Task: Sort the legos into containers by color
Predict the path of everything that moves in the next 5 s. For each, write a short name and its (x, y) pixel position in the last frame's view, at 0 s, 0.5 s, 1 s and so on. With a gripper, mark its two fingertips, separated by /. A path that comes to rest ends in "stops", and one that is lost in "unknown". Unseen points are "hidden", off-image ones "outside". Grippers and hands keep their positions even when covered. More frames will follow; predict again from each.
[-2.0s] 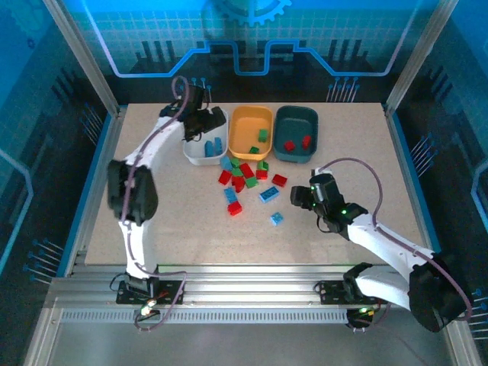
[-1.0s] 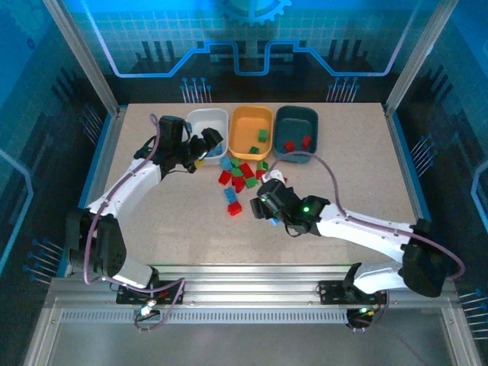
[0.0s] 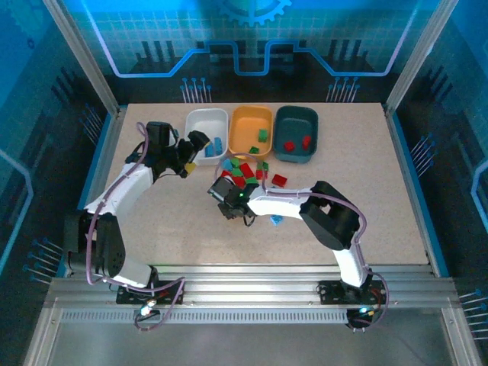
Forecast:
robot's left gripper: (195, 163)/(208, 143) (197, 160)/(209, 140) (219, 173)/(235, 157) (220, 179)/(241, 171) (220, 196)/(237, 194) (223, 199)/(227, 199) (201, 160)/(207, 158) (202, 141)/(208, 139) (198, 137)/(214, 133) (247, 164)/(265, 167) (265, 181)/(279, 190)
robot's right gripper: (229, 207)/(238, 202) (253, 174)/(264, 170) (295, 138)/(308, 138) (295, 143)/(314, 144) (291, 183)/(310, 184) (293, 180)/(312, 182) (293, 181)/(311, 183) (292, 181)/(310, 183) (291, 182)/(309, 184) (297, 180)/(317, 184) (308, 179)/(327, 186)

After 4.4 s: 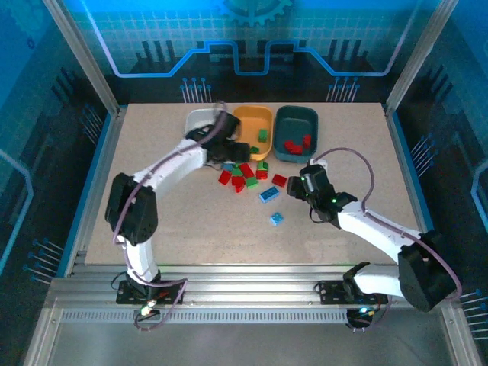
long blue lego brick: (269, 194) hidden hidden hidden (269, 197) (269, 197) hidden hidden hidden hidden (220, 142)
robot's left gripper: (226, 158)/(245, 156) (264, 182)/(279, 190) (263, 189)/(275, 198) (255, 188)/(271, 198) (254, 186)/(271, 196) (260, 189)/(274, 198) (264, 194)/(270, 198) (264, 184)/(270, 188) (241, 147)/(248, 149) (207, 134)/(214, 133) (200, 129)/(223, 124)
robot's right gripper: (294, 181)/(314, 184) (307, 180)/(327, 186) (307, 180)/(327, 186) (306, 181)/(326, 187) (306, 181)/(325, 187) (306, 181)/(325, 187) (306, 181)/(325, 187) (306, 181)/(325, 187) (305, 182)/(325, 188) (304, 183)/(324, 189) (298, 184)/(318, 189)

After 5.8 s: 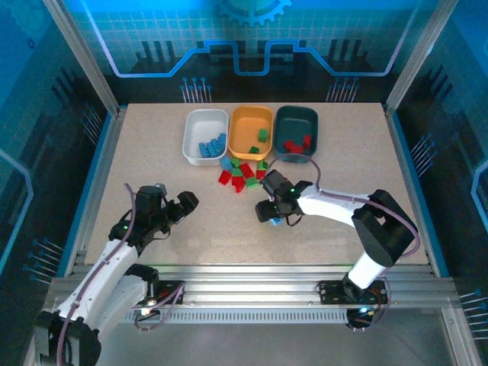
small blue lego brick: (277, 219) hidden hidden hidden hidden (210, 145) stops
red lego brick: hidden (280, 181) (280, 181) (280, 181) (280, 181) (280, 181) (280, 181) (283, 181) (286, 183) hidden (297, 138)
robot's left gripper: (176, 216)/(194, 200) (178, 216)/(196, 201) (171, 214)/(186, 196) (177, 218)/(189, 198) (179, 217)/(191, 197) (200, 227)/(214, 211) (203, 226)/(217, 211) (201, 227)/(215, 212) (206, 222)/(224, 210) (213, 189)/(233, 186) (218, 181)/(233, 181)
robot's right gripper: (263, 213)/(282, 208) (270, 224)/(280, 220) (255, 198)/(263, 194) (214, 148)/(223, 145) (212, 148)/(229, 141) (271, 171)/(291, 166) (277, 184)/(296, 176) (278, 180)/(288, 175) (288, 160)/(295, 159) (299, 133)/(312, 134) (303, 149)/(319, 152)

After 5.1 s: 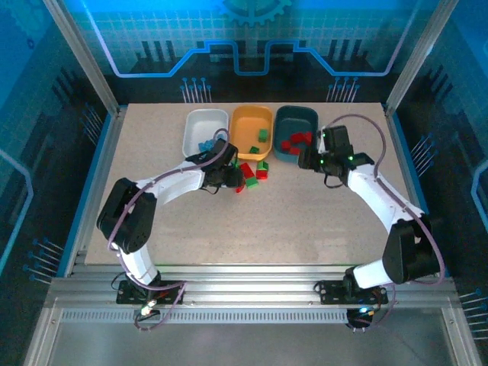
red lego brick: (239, 187) hidden hidden hidden hidden (289, 148) stops
robot's left gripper: (223, 180)/(237, 180) (232, 185)/(244, 186) (238, 186)/(243, 186) (241, 186)/(247, 187) (287, 149)/(292, 149) (300, 137)/(307, 137) (283, 139)/(301, 140) (218, 167)/(234, 167) (216, 171)/(231, 172) (220, 174)/(230, 174) (216, 181)/(225, 181)
robot's right gripper: (303, 159)/(319, 162) (301, 181)/(317, 184) (300, 180)/(316, 183) (303, 179)/(319, 182) (323, 182)/(339, 191) (319, 181)/(335, 190) (320, 179)/(335, 188) (318, 179)/(334, 188) (316, 181)/(332, 189) stops

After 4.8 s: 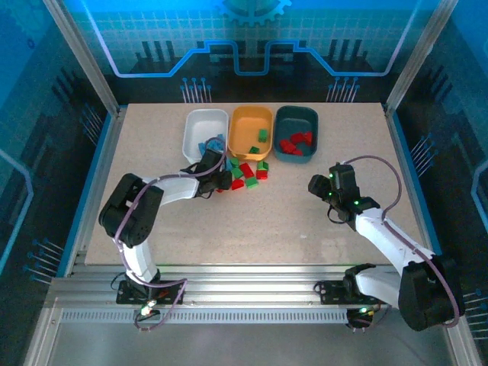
red lego brick: (220, 185) (219, 185) hidden (297, 143) (301, 144) (303, 146) (303, 146) (303, 146) hidden hidden (303, 146)
red lego brick: (237, 184) (237, 184) (237, 184) (237, 184) (237, 184) hidden hidden hidden hidden hidden (300, 143)
robot's left gripper: (218, 178)/(227, 179) (217, 176)/(224, 176) (260, 148)/(268, 148) (286, 133)/(293, 132) (284, 124)/(305, 122) (182, 185)/(199, 169) (171, 214)/(187, 197) (173, 219)/(190, 202) (178, 219)/(194, 202) (204, 219)/(222, 207) (202, 212)/(221, 199)
robot's right gripper: (315, 182)/(331, 189) (315, 182)/(331, 189) (315, 182)/(331, 189) (316, 180)/(332, 188) (316, 178)/(333, 186) (246, 183)/(265, 177) (228, 188)/(247, 178) (232, 186)/(244, 181) (240, 170)/(251, 165) (292, 132)/(305, 132) (284, 142)/(302, 142)

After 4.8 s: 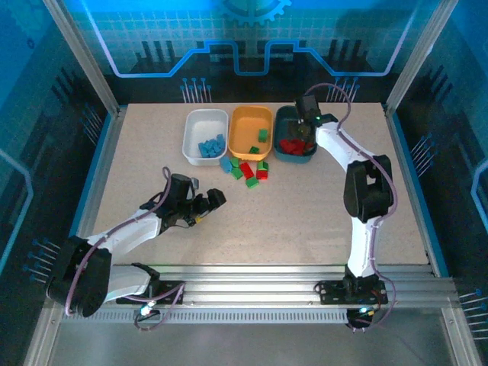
red lego brick: (262, 175) (262, 175) (262, 175) (262, 176) hidden hidden (268, 182) hidden (300, 144) stops
robot's left gripper: (206, 214)/(224, 201) (195, 208)/(213, 195) (189, 213)/(207, 199) (188, 216)/(207, 202) (189, 216)/(207, 202) (191, 216)/(209, 203) (191, 217)/(209, 203) (198, 217)/(215, 204) (212, 215)/(228, 204) (210, 208)/(227, 197) (195, 215)/(212, 203)
robot's right gripper: (292, 132)/(310, 134) (257, 164)/(276, 163) (256, 169)/(273, 169) (254, 170)/(270, 171) (263, 173)/(278, 174) (264, 178)/(280, 177) (265, 179)/(278, 179) (281, 144)/(291, 145) (295, 132)/(311, 135) (267, 150)/(286, 151) (246, 169)/(266, 171)

